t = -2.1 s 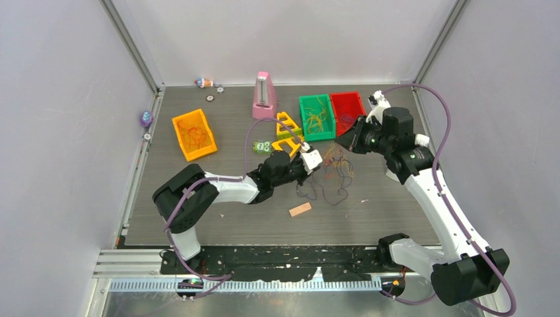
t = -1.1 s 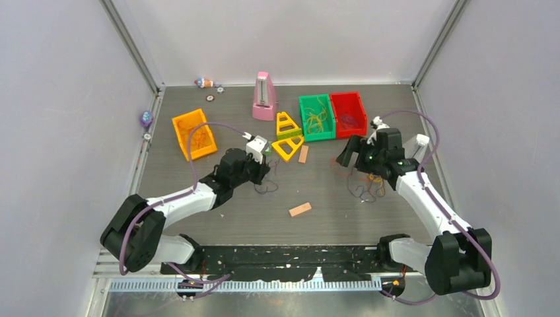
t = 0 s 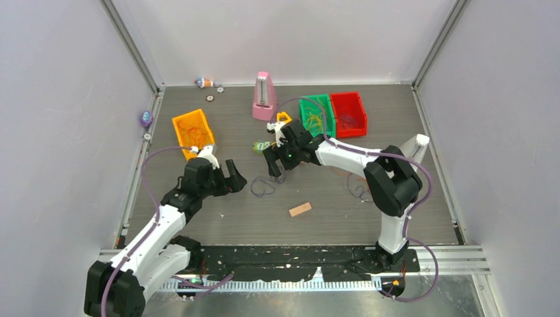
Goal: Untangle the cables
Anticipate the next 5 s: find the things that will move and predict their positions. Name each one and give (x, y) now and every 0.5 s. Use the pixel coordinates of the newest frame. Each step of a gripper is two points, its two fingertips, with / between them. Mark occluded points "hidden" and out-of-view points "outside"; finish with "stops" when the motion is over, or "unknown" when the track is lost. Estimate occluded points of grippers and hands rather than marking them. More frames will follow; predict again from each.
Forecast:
purple cable: (267, 185) (266, 185) (266, 184) (274, 181) hidden (345, 125) (347, 116) stops
robot's left gripper: (225, 184)/(245, 180) (224, 186)/(244, 182) (223, 186)/(243, 182) (222, 186)/(243, 182) (222, 189)/(244, 185) (228, 189)/(248, 186) (230, 187)/(250, 184) (232, 184)/(252, 181) (233, 180)/(254, 178) (256, 178)/(275, 185) (265, 162)/(284, 171)
robot's right gripper: (270, 174)/(287, 163) (264, 185)/(281, 174) (267, 185)/(280, 175) (286, 179)/(287, 178) (322, 139)/(323, 139) (347, 119)/(348, 119) (349, 96)/(350, 96) (350, 107)/(351, 107) (338, 109)/(357, 111) (346, 126)/(369, 132) (360, 172)/(385, 180)

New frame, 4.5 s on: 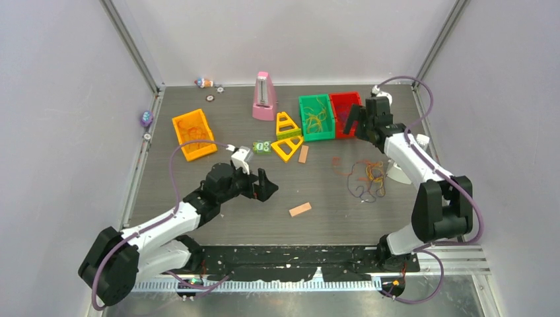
purple cable: (362, 182) (362, 182) (362, 182) (357, 183) (323, 189) (315, 190) (316, 191) (316, 191) (316, 189) stops
orange cable: (355, 172) (355, 172) (354, 172) (350, 172) (330, 176) (326, 178) (326, 181) (327, 183) (326, 181) (316, 176) (307, 186)
yellow cable: (375, 180) hidden hidden hidden (326, 190) (325, 190) (325, 189) (325, 187) (326, 181) (317, 172) (304, 183)
robot's left gripper: (258, 177)/(277, 185) (265, 163)/(284, 172) (272, 164)/(290, 175) (271, 163)/(289, 175) (272, 163)/(289, 176) (274, 163)/(292, 176) (289, 168)/(304, 179) (287, 175)/(303, 185) (285, 173)/(301, 184) (279, 170)/(295, 186) (271, 163)/(289, 178)
robot's right gripper: (347, 129)/(371, 136) (361, 173)/(385, 182) (361, 183)/(384, 195) (352, 183)/(360, 187) (316, 195)/(323, 195) (326, 184)/(350, 184) (331, 186)/(347, 186) (324, 165)/(339, 164) (327, 161)/(327, 161) (317, 130)/(318, 130) (306, 157)/(307, 157)

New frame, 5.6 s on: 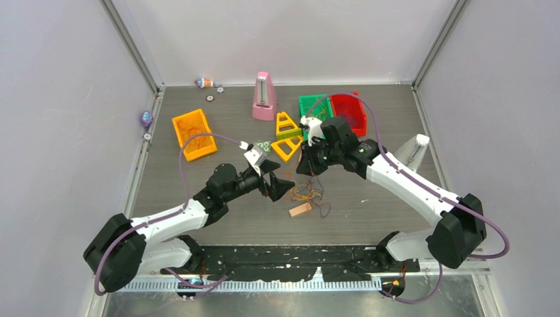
purple cable: (315, 195) (311, 196) (301, 196) (296, 194) (291, 193) (297, 190) (318, 181) (339, 172) (340, 170) (335, 170) (329, 171)
orange cable: (305, 191) (302, 191) (292, 194) (289, 194) (286, 193) (273, 191) (238, 182) (204, 174) (192, 158) (189, 139) (186, 120)
yellow cable: (304, 193) (299, 195) (290, 196) (288, 193) (286, 190) (295, 186) (324, 176) (353, 166) (353, 163) (343, 163) (333, 162)
robot's left gripper: (280, 166)/(294, 182) (289, 171)/(299, 185) (295, 176)/(298, 180) (296, 175)/(299, 179) (294, 175)/(294, 175) (294, 175)/(295, 175) (267, 147)/(268, 147) (208, 142)/(209, 142) (197, 125)/(197, 125) (181, 85)/(181, 85) (172, 69)/(172, 68)
robot's right gripper: (297, 171)/(298, 171) (287, 175)/(287, 175) (284, 173)/(284, 173) (282, 164)/(283, 164) (288, 174)/(306, 163) (291, 201)/(306, 189) (304, 180)/(304, 180) (358, 174)/(359, 174) (345, 176)/(346, 176) (339, 176)/(340, 176) (337, 171)/(338, 171)

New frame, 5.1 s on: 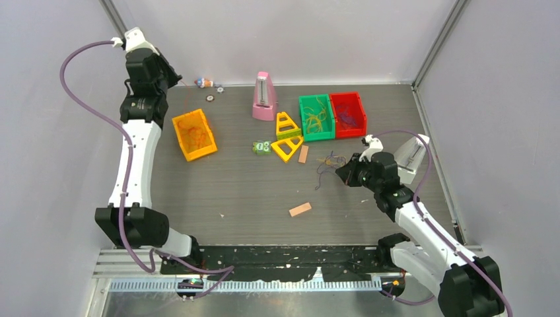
orange cable: (185, 118) (181, 109) (177, 99) (175, 98) (184, 120) (193, 134) stops
robot's left gripper: (170, 68)/(171, 67) (162, 58)/(163, 57) (160, 40)/(161, 39) (147, 32)/(148, 31) (157, 66)/(158, 66) (169, 97)/(169, 96) (193, 122)/(193, 121) (190, 112)/(191, 112) (197, 106)/(197, 106) (198, 117)/(199, 117) (202, 121)/(202, 121)

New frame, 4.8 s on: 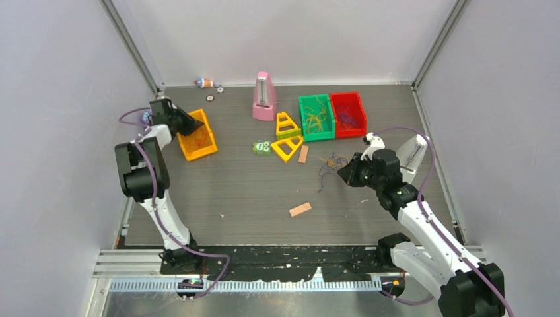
purple cable: (332, 170) (332, 170) (332, 170) (332, 170) (332, 170) (332, 170) (327, 168) (322, 166) (313, 171) (303, 181) (303, 181)
yellow cable: (333, 162) (333, 162) (333, 162) (333, 162) (333, 162) (333, 162) (329, 159) (323, 157) (311, 165) (298, 182) (301, 182)
robot's left gripper: (202, 123)/(203, 123) (197, 127)/(204, 120) (184, 128)/(203, 116) (179, 132)/(201, 122) (187, 146)/(201, 139) (190, 132)/(193, 131) (196, 128)/(197, 128) (190, 131)/(209, 119) (230, 129)/(252, 127) (277, 168)/(292, 174) (288, 176)/(303, 183)
robot's right gripper: (339, 172)/(340, 172) (339, 172)/(340, 172) (339, 172)/(340, 172) (339, 171)/(339, 171) (338, 171)/(339, 171) (338, 171)/(339, 171) (339, 172)/(339, 172) (337, 169)/(338, 169) (310, 173)/(323, 171) (318, 175)/(328, 174) (317, 176)/(328, 176)

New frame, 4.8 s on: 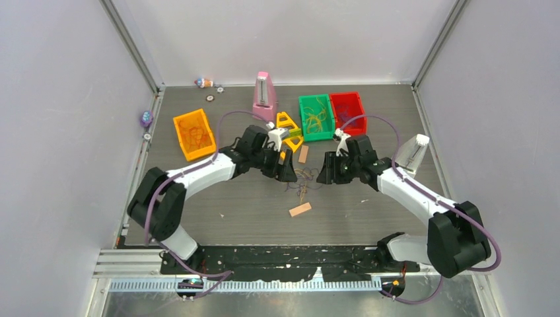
purple cable: (303, 181) (303, 181) (305, 184) (305, 186) (303, 190) (292, 191) (275, 181) (245, 175) (223, 176) (236, 179) (250, 191)
yellow cable: (302, 182) (300, 182) (302, 182) (303, 183) (299, 183) (304, 179) (334, 166) (357, 152) (352, 138) (325, 116) (316, 119)
robot's left gripper: (283, 173)/(297, 179) (302, 176)/(310, 181) (298, 195)/(298, 195) (298, 197)/(298, 197) (293, 199)/(293, 200) (269, 189)/(269, 189) (233, 177)/(233, 176) (205, 174)/(206, 174) (210, 175)/(211, 175) (233, 165)/(234, 165) (235, 164)/(236, 164)
robot's right gripper: (317, 180)/(327, 180) (322, 168)/(334, 168) (314, 171)/(326, 171) (292, 174)/(303, 170) (294, 179)/(300, 177) (310, 177)/(310, 177) (350, 160)/(351, 161) (368, 153)/(369, 154) (365, 141)/(365, 142) (336, 102)/(337, 102) (315, 114)/(316, 114)

